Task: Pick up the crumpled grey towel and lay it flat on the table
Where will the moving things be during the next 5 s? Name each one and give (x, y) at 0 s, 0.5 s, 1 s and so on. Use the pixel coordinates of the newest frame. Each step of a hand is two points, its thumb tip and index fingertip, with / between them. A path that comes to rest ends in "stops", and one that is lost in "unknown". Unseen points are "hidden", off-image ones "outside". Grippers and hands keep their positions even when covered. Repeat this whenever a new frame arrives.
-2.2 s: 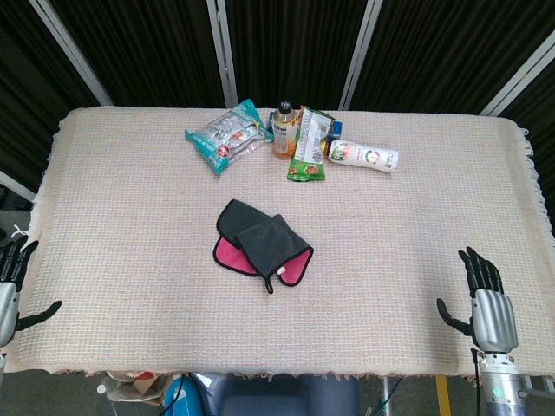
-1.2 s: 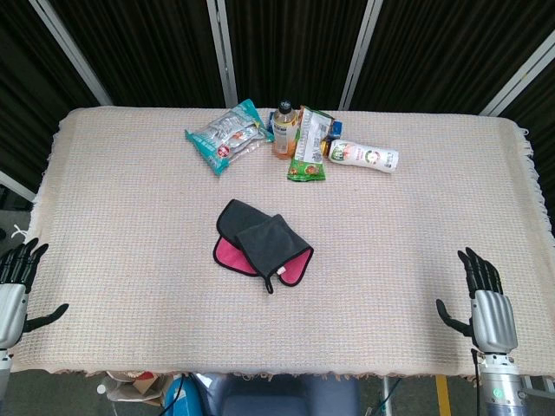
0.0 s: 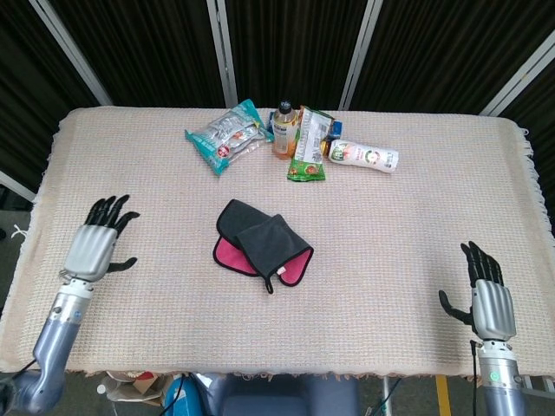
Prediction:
left robot hand: (136, 258)/(140, 214) (184, 238)/(195, 197) (217, 229)/(232, 187) (232, 229)/(247, 192) (231, 232)/(245, 196) (221, 236)/(237, 201) (220, 236)/(234, 202) (224, 230)/(236, 199) (231, 229)/(242, 201) (237, 231)/(245, 205) (235, 227)/(242, 201)
right robot hand: (441, 290)/(461, 244) (448, 287)/(471, 241) (455, 284)/(481, 239) (455, 284)/(481, 239) (452, 286)/(478, 240) (451, 286)/(476, 241) (450, 287)/(475, 242) (449, 288)/(473, 243) (449, 288)/(472, 243) stops

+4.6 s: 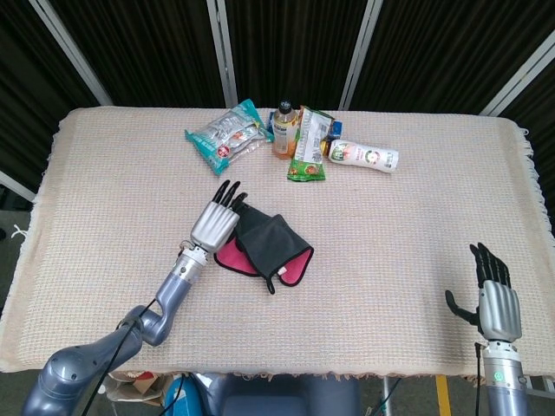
grey and pink towel: (263, 244) (262, 244) (262, 244) (263, 241) (276, 232) (308, 213) (342, 195) (340, 180) (333, 180) (349, 190) (353, 192)
left robot hand: (238, 231)/(245, 205) (234, 226)/(242, 200) (232, 218)/(241, 193) (251, 205)/(259, 185) (287, 185)/(295, 170) (338, 157)/(345, 144) (370, 144)/(378, 126) (366, 133)/(375, 115) (377, 138)/(385, 121) (405, 148)/(413, 131) (408, 152)/(417, 135)
right robot hand: (447, 290)/(470, 244) (446, 290)/(469, 244) (444, 290)/(467, 245) (432, 280)/(452, 234) (416, 265)/(434, 218) (405, 253)/(422, 206) (401, 251)/(418, 204) (401, 255)/(418, 208) (385, 254)/(401, 206) (356, 253)/(371, 204) (340, 252)/(358, 205)

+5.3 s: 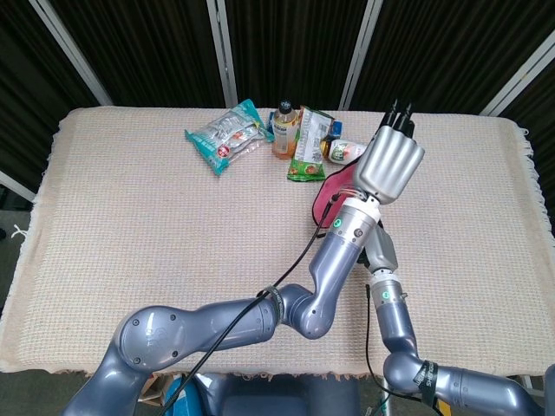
grey and pink towel: (350, 193) (349, 193) (345, 188) (343, 189) (341, 187) (339, 185) (338, 185) (336, 185) (332, 190) (321, 194) (311, 194)
left robot hand: (405, 153)/(414, 137) (402, 153)/(411, 137) (384, 145)/(392, 128) (383, 147)/(391, 130) (374, 142)/(382, 126) (356, 138)/(364, 123) (353, 136)/(361, 122) (348, 138)/(357, 123) (328, 149)/(335, 131) (302, 162)/(308, 144) (277, 163)/(283, 145)
right robot hand: (334, 247)/(351, 201) (334, 238)/(352, 192) (337, 237)/(357, 192) (339, 234)/(360, 192) (349, 222)/(378, 187) (368, 215)/(391, 186) (379, 214)/(376, 206) (382, 211)/(378, 204) (394, 203)/(390, 196) (386, 198)/(381, 191) (370, 192)/(366, 185)

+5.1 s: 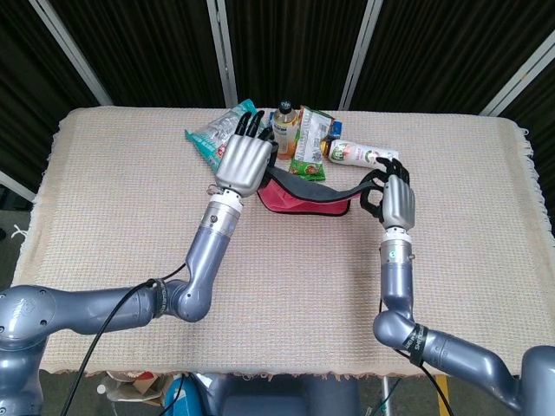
grey and pink towel: (308, 193) (306, 189) (305, 182) (305, 181) (302, 205) (297, 228) (295, 239) (295, 245) (295, 250) (294, 254) (293, 260)
left robot hand: (271, 162)/(277, 145) (267, 157)/(272, 139) (262, 149)/(267, 131) (260, 159)/(265, 142) (251, 207)/(255, 188) (240, 246)/(244, 225) (238, 264)/(241, 244) (240, 276)/(241, 257) (244, 285)/(244, 266) (240, 290)/(240, 273) (234, 296)/(238, 271)
right robot hand: (366, 190)/(362, 183) (358, 172)/(354, 164) (356, 157)/(353, 148) (359, 169)/(355, 161) (360, 209)/(356, 200) (357, 244)/(353, 236) (357, 265)/(353, 258) (359, 281)/(354, 275) (359, 290)/(354, 284) (357, 300)/(353, 281) (358, 310)/(358, 278)

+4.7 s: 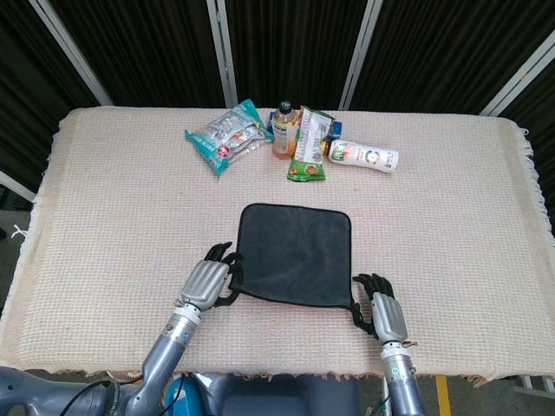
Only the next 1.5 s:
left robot hand: (238, 291)/(238, 275) (232, 299)/(238, 269) (214, 301)/(221, 261) (203, 302)/(211, 257)
right robot hand: (356, 304)/(353, 278) (359, 315)/(361, 278) (371, 316)/(374, 276) (379, 317)/(382, 275)

